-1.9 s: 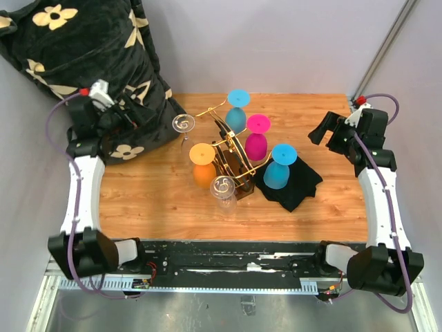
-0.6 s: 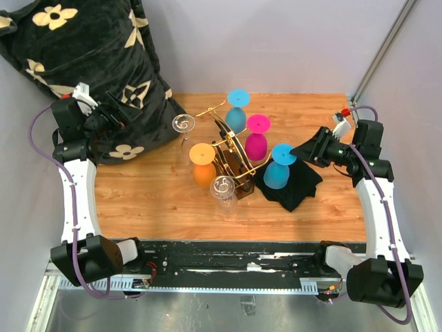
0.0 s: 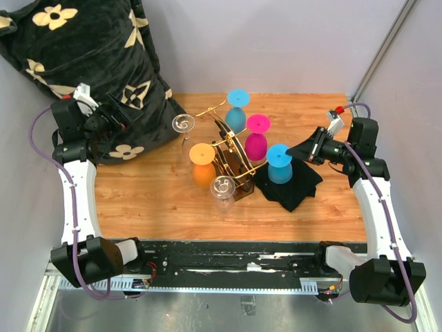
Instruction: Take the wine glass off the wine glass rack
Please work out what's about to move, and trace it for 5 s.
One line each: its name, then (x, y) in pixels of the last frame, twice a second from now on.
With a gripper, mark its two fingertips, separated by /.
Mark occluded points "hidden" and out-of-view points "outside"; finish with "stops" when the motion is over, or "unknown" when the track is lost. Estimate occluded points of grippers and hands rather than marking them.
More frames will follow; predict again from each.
blue plastic wine glass: (280, 165) (281, 164) (278, 166) (273, 163) (273, 176) (332, 195) (362, 138) (355, 108) (353, 104) (346, 102) (339, 100)
clear wine glass: (224, 195) (222, 196) (213, 196) stops
robot's left gripper: (126, 125)/(141, 111) (127, 125)/(141, 112) (127, 126)/(141, 112) (129, 127)/(142, 113) (129, 129)/(143, 115) (129, 131)/(143, 118) stops
robot's right gripper: (287, 152)/(287, 152) (287, 149)/(287, 149) (277, 149)/(277, 149) (279, 141)/(279, 142) (265, 155)/(265, 155) (308, 177)/(309, 177) (333, 125)/(334, 125) (329, 110)/(329, 110) (328, 108)/(329, 108) (326, 111)/(327, 110) (318, 116)/(321, 111)

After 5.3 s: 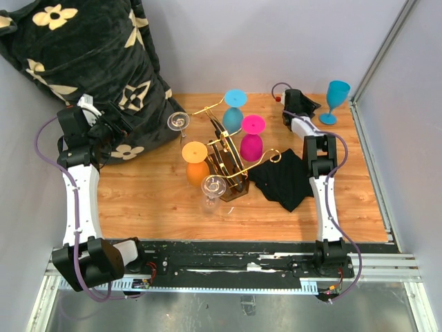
pink plastic wine glass: (252, 139) (252, 139) (252, 139) (252, 139) (252, 139) (257, 133) (260, 130) (261, 130) (262, 129) (261, 127) (257, 129)
clear wine glass: (182, 135) (182, 135) (182, 135) (182, 135) (182, 135) (180, 136) (181, 136) (183, 135) (178, 135) (176, 129) (182, 126)
robot's left gripper: (129, 134)/(142, 120) (126, 136)/(140, 120) (122, 126)/(136, 110) (123, 114)/(136, 103) (124, 118)/(136, 106) (125, 121)/(138, 109) (152, 128)/(167, 117) (170, 120)/(171, 120) (170, 117)/(170, 117) (167, 109)/(167, 109) (179, 104)/(179, 104)
robot's right gripper: (314, 115)/(319, 107) (300, 115)/(313, 102) (289, 83)/(313, 80) (267, 110)/(274, 116) (253, 120)/(258, 124) (257, 126)/(258, 126) (259, 126)/(259, 126) (260, 125)/(260, 125) (263, 124)/(263, 124) (264, 122)/(264, 122) (266, 121)/(266, 121)

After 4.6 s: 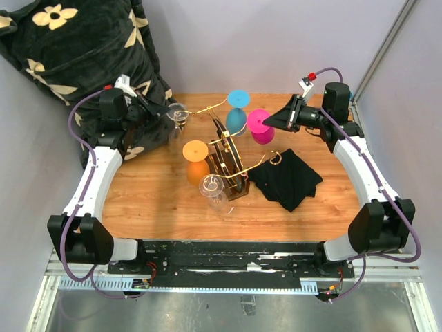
pink plastic wine glass: (261, 127) (256, 129) (252, 131) (260, 136) (280, 145) (322, 145) (355, 143) (367, 137) (365, 132) (357, 129) (351, 130)
clear wine glass: (177, 128) (183, 125) (190, 123) (189, 127) (181, 138) (156, 142) (142, 146) stops
clear wine glass: (214, 194) (211, 191) (208, 189) stops
robot's left gripper: (167, 108)/(167, 108) (184, 105)/(184, 105) (186, 106)/(186, 106) (184, 108)/(184, 108) (178, 121)/(178, 121) (151, 123)/(151, 123) (145, 127)/(145, 127) stops
robot's right gripper: (264, 122)/(264, 122) (267, 120)/(267, 120) (258, 119)/(258, 120) (258, 137)/(258, 137) (277, 141)/(277, 141) (307, 136)/(308, 136) (336, 137)/(336, 137) (341, 144)/(341, 144) (343, 144)/(343, 144) (333, 146)/(337, 142) (330, 146)/(334, 142)

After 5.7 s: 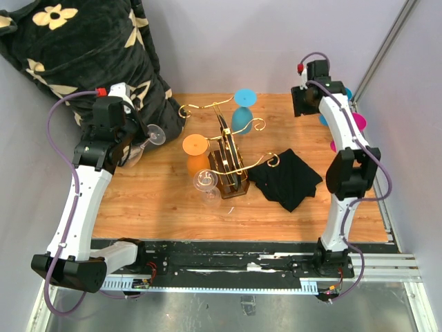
clear wine glass: (143, 146) (140, 147) (137, 121) (160, 104) (185, 101) (196, 97) (201, 93) (203, 86) (205, 76) (234, 63) (271, 55)
robot's left gripper: (146, 128)/(146, 128) (144, 129)/(145, 129) (146, 116)/(146, 116) (152, 96)/(152, 96) (181, 96)/(181, 97) (188, 94)/(188, 94) (191, 94)/(191, 94) (185, 88)/(193, 110) (172, 88)/(186, 116) (169, 90)/(184, 115) (172, 96)/(186, 117)
robot's right gripper: (296, 116)/(308, 114) (265, 99)/(271, 102) (248, 97)/(259, 96) (227, 84)/(230, 99) (205, 69)/(202, 94) (205, 63)/(199, 88) (204, 64)/(199, 80) (202, 59)/(197, 75) (203, 43)/(198, 58) (236, 32)/(233, 45) (286, 21)/(286, 31)

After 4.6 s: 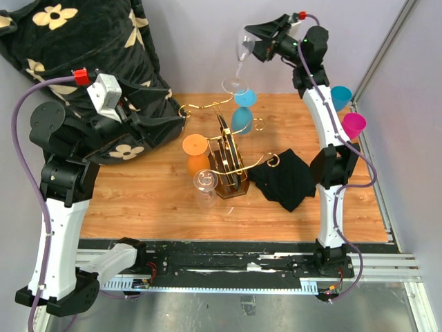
clear wine glass: (240, 61) (274, 56) (288, 73) (293, 93) (299, 92) stops
robot's left gripper: (169, 91)/(184, 115) (172, 97)/(186, 117) (175, 102)/(189, 118) (175, 102)/(189, 117) (177, 102)/(189, 114) (179, 103)/(191, 113) (180, 101)/(192, 110) (174, 101)/(189, 110) (174, 103)/(189, 109) (174, 109)/(183, 109) (175, 123)/(183, 121)
robot's right gripper: (246, 29)/(244, 41) (292, 21)/(292, 30) (293, 48)/(303, 52) (294, 73)/(306, 73) (298, 71)/(311, 71) (297, 77)/(310, 77) (295, 87)/(317, 87) (285, 100)/(305, 100) (268, 93)/(273, 95) (256, 102)/(259, 106) (253, 101)/(254, 103)

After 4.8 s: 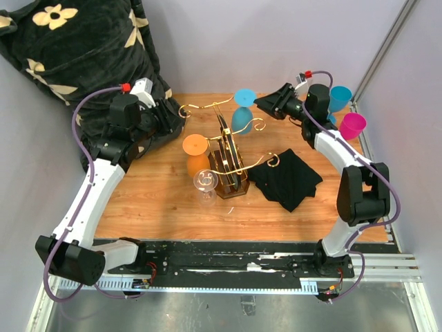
blue plastic wine glass: (243, 112) (242, 110) (241, 108) (241, 106) (239, 104) (237, 102) (233, 100) (242, 104) (257, 107) (272, 110) (299, 115)
orange plastic wine glass: (198, 158) (198, 158) (198, 158) (195, 158) (189, 157) (185, 152) (183, 144) (182, 146) (182, 150) (181, 155) (180, 155)
robot's left gripper: (174, 120)/(182, 119) (175, 123)/(184, 121) (178, 133)/(190, 130) (188, 139)/(189, 138) (188, 136)/(188, 136) (168, 132)/(169, 132) (178, 125)/(178, 125) (184, 124)/(184, 124) (185, 133)/(185, 133) (181, 137)/(181, 137) (180, 139)/(180, 139)
robot's right gripper: (254, 102)/(257, 105) (251, 95)/(252, 97) (249, 94)/(249, 94) (249, 93)/(249, 94) (248, 89)/(248, 90) (248, 86)/(248, 87) (242, 83)/(242, 83) (240, 101)/(240, 101) (261, 99)/(261, 99) (278, 96)/(278, 96) (296, 108)/(296, 108)

